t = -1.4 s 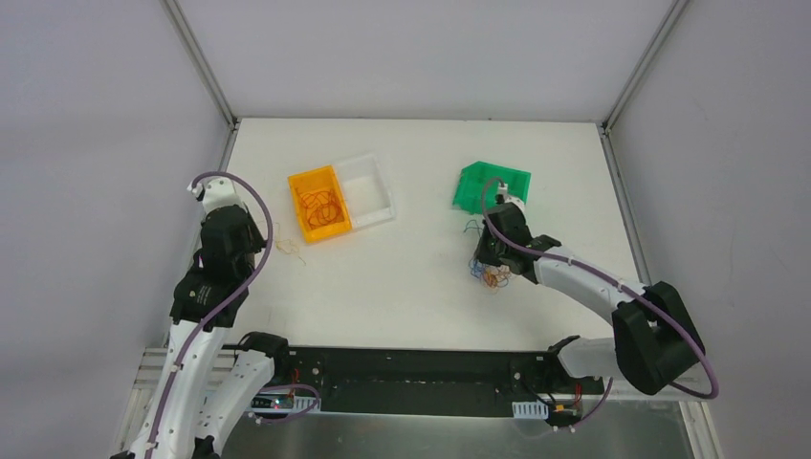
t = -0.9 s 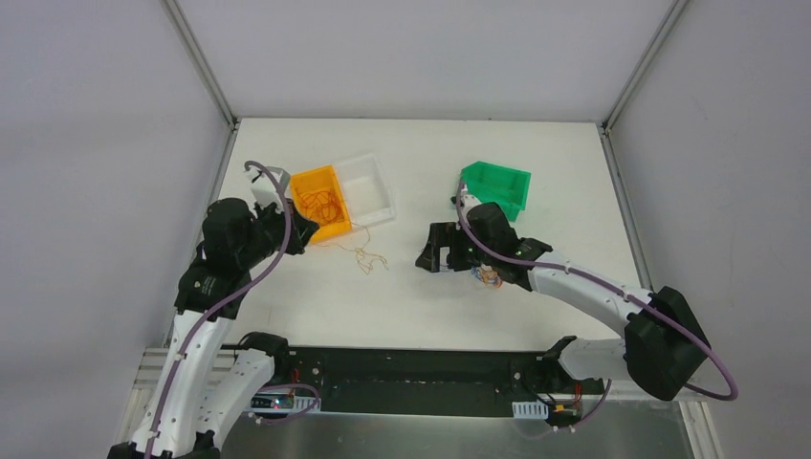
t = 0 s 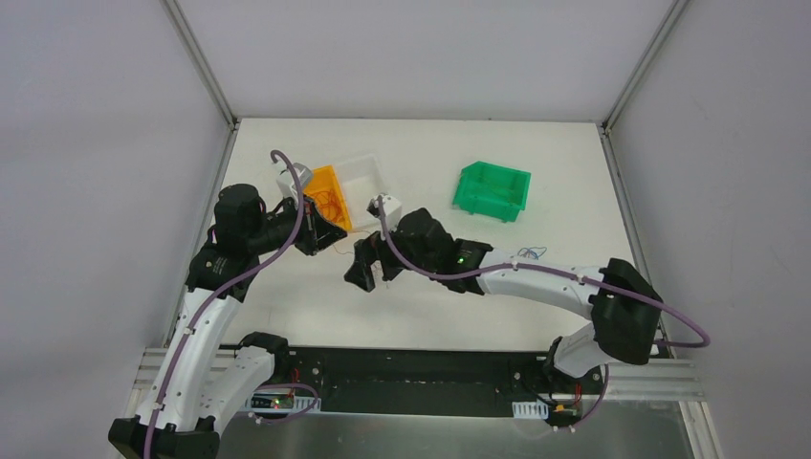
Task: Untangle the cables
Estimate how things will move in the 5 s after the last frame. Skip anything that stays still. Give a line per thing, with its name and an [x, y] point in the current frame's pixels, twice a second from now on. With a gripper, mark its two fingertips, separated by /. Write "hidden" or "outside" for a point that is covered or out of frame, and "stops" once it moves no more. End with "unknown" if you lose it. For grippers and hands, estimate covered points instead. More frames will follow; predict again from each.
yellow cable: [367, 260] [367, 262] [367, 265] [367, 267] [426, 196] [471, 178] [493, 184] [495, 195] stops
robot's left gripper: [347, 230]/[347, 230] [343, 226]/[344, 226] [343, 226]/[343, 226] [331, 221]/[351, 228] [318, 221]/[349, 228] [319, 222]/[349, 228] [320, 222]/[350, 228] [320, 222]/[350, 228] [320, 222]/[350, 228] [324, 232]/[355, 236] [361, 242]/[395, 249]
robot's right gripper: [346, 275]/[371, 255] [346, 261]/[376, 245] [353, 256]/[363, 249] [366, 249]/[366, 249] [427, 199]/[427, 199] [487, 166]/[487, 166] [501, 189]/[501, 189] [503, 198]/[511, 198] [495, 184]/[516, 185] [488, 222]/[509, 227] [509, 237]/[526, 246]

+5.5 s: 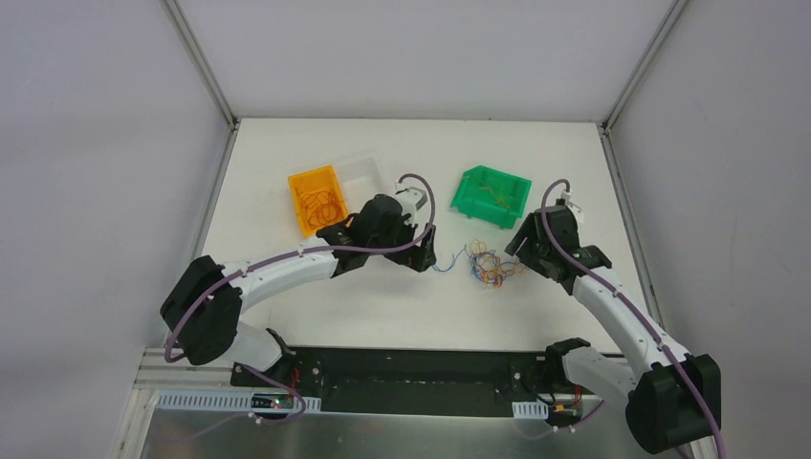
blue cable: [451, 260] [451, 260] [451, 260] [451, 260] [451, 260] [451, 259] [449, 255] [447, 250] [446, 247] [444, 241] [395, 242]
yellow-orange cable: [489, 260] [489, 260] [489, 260] [489, 260] [490, 261] [491, 262] [490, 260] [489, 258] [488, 257] [494, 259] [508, 259]
robot's left gripper: [407, 244]/[435, 258] [427, 240]/[450, 258] [448, 247]/[464, 263] [456, 258]/[457, 258] [455, 257]/[455, 257] [454, 256]/[454, 256] [417, 237]/[417, 237] [410, 230]/[411, 230] [415, 233]/[415, 233] [414, 232]/[414, 232] [371, 211]/[371, 211]
robot's right gripper: [510, 247]/[530, 260] [499, 256]/[516, 267] [500, 262]/[505, 265] [492, 257]/[511, 268] [485, 234]/[504, 241] [470, 246]/[482, 248] [526, 247]/[526, 247] [520, 237]/[543, 253] [479, 257]/[508, 263] [484, 261]/[513, 266] [523, 259]/[546, 274]

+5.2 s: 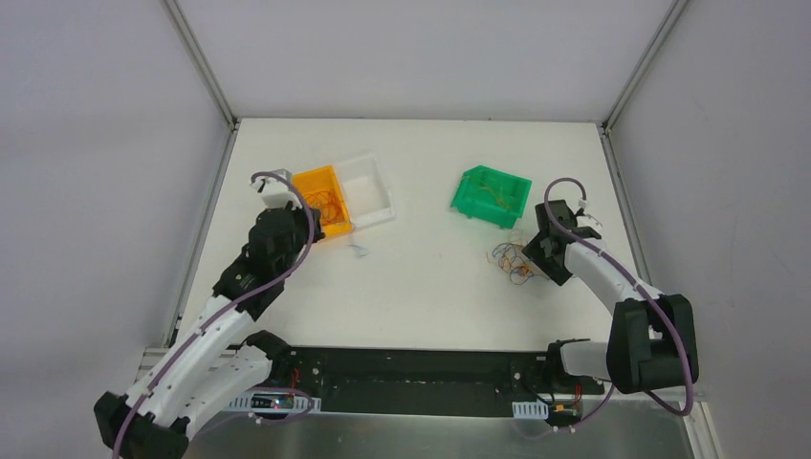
blue cable: [352, 247] [319, 235] [339, 225] [364, 184] [357, 184] [362, 183] [365, 192] [365, 198] hidden hidden [366, 193]
yellow-orange cable: [517, 260] [522, 264] [522, 264] [522, 264] [522, 264] [522, 264] [522, 264] [522, 264] hidden [480, 264] [482, 262]
tangle of blue and orange cables: [520, 262] [523, 262] [523, 262] [523, 262] [523, 262] [523, 262] [523, 262] [517, 264] [492, 274] [477, 275] [478, 271]
robot's left gripper: [319, 209]/[319, 209] [302, 208]/[302, 208] [326, 183]/[327, 183] [344, 150]/[344, 150] [344, 143]/[344, 142] [368, 155]/[368, 155] [376, 179]/[376, 179] [362, 177]/[380, 176] [363, 190]/[385, 190] [400, 229]/[419, 236] [449, 250]/[464, 257]
robot's right gripper: [534, 258]/[554, 276] [518, 248]/[541, 269] [508, 238]/[533, 257] [507, 236]/[532, 254] [506, 233]/[531, 252] [506, 233]/[531, 252] [509, 233]/[533, 252] [521, 248]/[544, 269] [464, 260]/[486, 276] [456, 247]/[480, 260] [502, 258]/[517, 268]

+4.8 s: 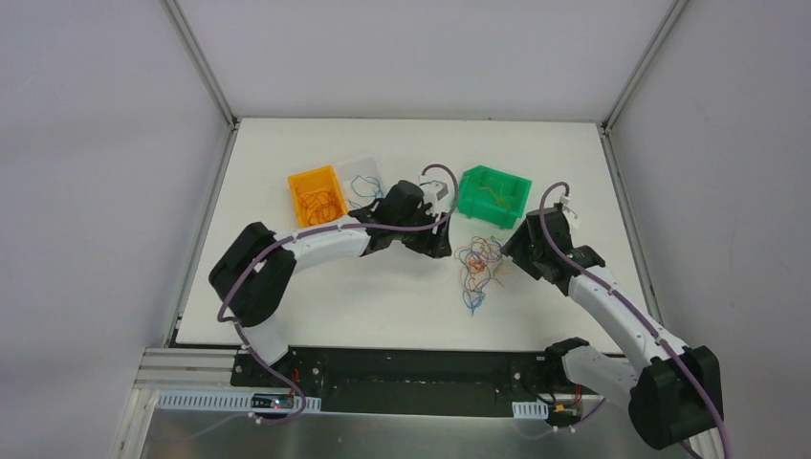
yellow-orange cable: [482, 262] [482, 262] [467, 264] [438, 268] [433, 271] [436, 265] [442, 251] [441, 251] [429, 236] [428, 233] [412, 229]
tangle of blue and orange cables: [478, 271] [477, 271] [465, 274] [434, 288] [427, 294] [430, 293] [436, 291] [435, 288] [430, 277] [428, 275] [422, 267]
robot's left gripper: [434, 244]/[452, 252] [459, 259]/[473, 264] [436, 269]/[452, 275] [394, 234]/[416, 246] [404, 240]/[424, 260] [427, 237]/[443, 258] [445, 242]/[457, 259] [447, 242]/[451, 247] [441, 230]/[441, 230] [441, 230]/[441, 230] [435, 225]/[435, 225]
robot's right gripper: [503, 249]/[519, 262] [504, 265]/[504, 265] [481, 266]/[481, 266] [447, 251]/[447, 251] [453, 251]/[453, 251] [454, 247]/[454, 247] [451, 230]/[451, 230] [452, 232]/[452, 232] [453, 258]/[477, 258] [443, 248]/[461, 249] [446, 239]/[466, 248]

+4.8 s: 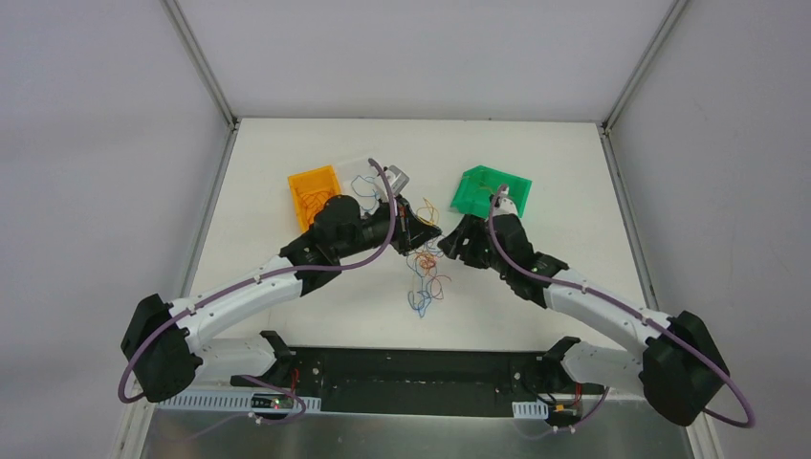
yellow-orange cable: [427, 232] [379, 223] [333, 219] [356, 195] [354, 166] [300, 180] [313, 206] [350, 226] [328, 259] [328, 278] [328, 280]
tangle of blue and orange cables: [426, 274] [413, 251] [342, 265] [354, 267] [394, 269] [430, 264] [442, 262] stops
robot's left gripper: [441, 229]/[441, 230] [353, 186]/[353, 186] [338, 197]/[338, 197] [379, 185]/[379, 185] [381, 143]/[381, 143] [264, 124]/[264, 124] [348, 164]/[348, 164] [354, 194]/[355, 195] [354, 211]/[354, 211] [346, 252]/[348, 253] [309, 266]/[349, 272]
robot's right gripper: [440, 243]/[459, 248] [482, 254]/[494, 262] [446, 246]/[475, 255] [385, 270]/[406, 257] [359, 235]/[371, 230] [486, 240]/[494, 245] [486, 241]/[512, 253] [485, 239]/[515, 249] [480, 246]/[507, 256] stops

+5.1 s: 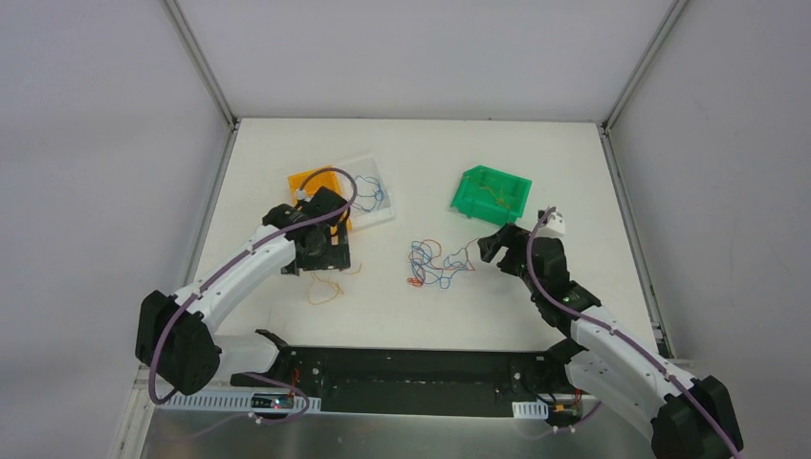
yellow-orange cable: [328, 279] [329, 275] [329, 275] [329, 275] [329, 275] [329, 275] [329, 276] [329, 276] [322, 247] [322, 216] [323, 210]
robot's left gripper: [298, 271]/[338, 268] [316, 287]/[348, 271] [314, 283]/[347, 268] [302, 267]/[337, 253] [306, 288]/[337, 272] [315, 278]/[345, 262] [318, 276]/[343, 266] [324, 272]/[324, 272] [315, 244]/[315, 243] [311, 197]/[311, 197] [317, 193]/[318, 193]

